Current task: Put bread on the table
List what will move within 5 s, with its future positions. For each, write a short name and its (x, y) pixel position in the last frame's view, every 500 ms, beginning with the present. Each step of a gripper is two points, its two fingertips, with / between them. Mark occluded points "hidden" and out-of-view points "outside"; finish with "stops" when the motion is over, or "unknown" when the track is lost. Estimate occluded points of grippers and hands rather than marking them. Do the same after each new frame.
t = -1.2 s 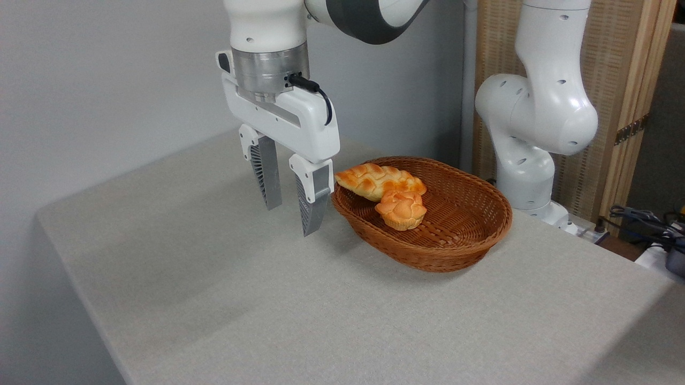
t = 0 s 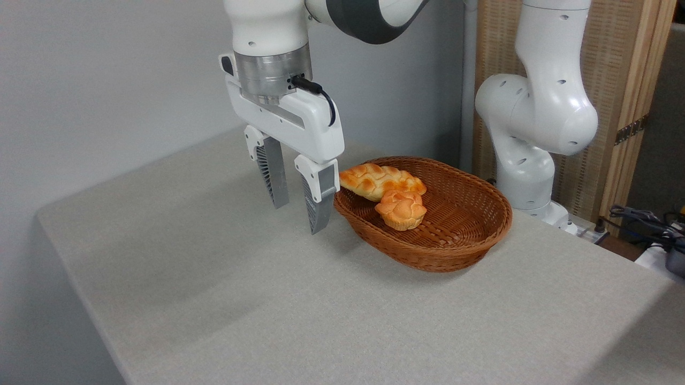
round orange muffin-shaped bread: (401, 210) (401, 210) (401, 210) (401, 210) (400, 211) (401, 212) (405, 213) (401, 210) (387, 197) (350, 204) (318, 219)
robot gripper: (280, 205)/(318, 232) (314, 198)/(349, 224) (354, 189)/(386, 216) (377, 192)/(400, 215) (390, 198)/(405, 218) (396, 204)/(407, 225) (401, 208)/(409, 229) (397, 205)/(403, 224) (382, 190)/(389, 210) (344, 197)/(351, 216) (313, 210)/(321, 229)

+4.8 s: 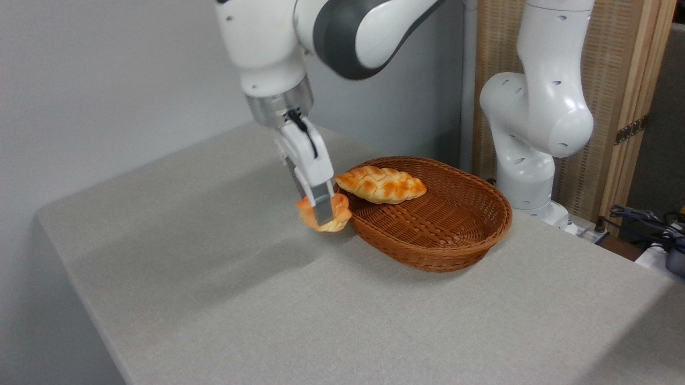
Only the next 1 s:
round orange muffin-shaped bread: (324, 212) (309, 231) (294, 250)
robot gripper: (318, 204)/(325, 224) (306, 219)/(314, 238) (293, 233)/(302, 252)

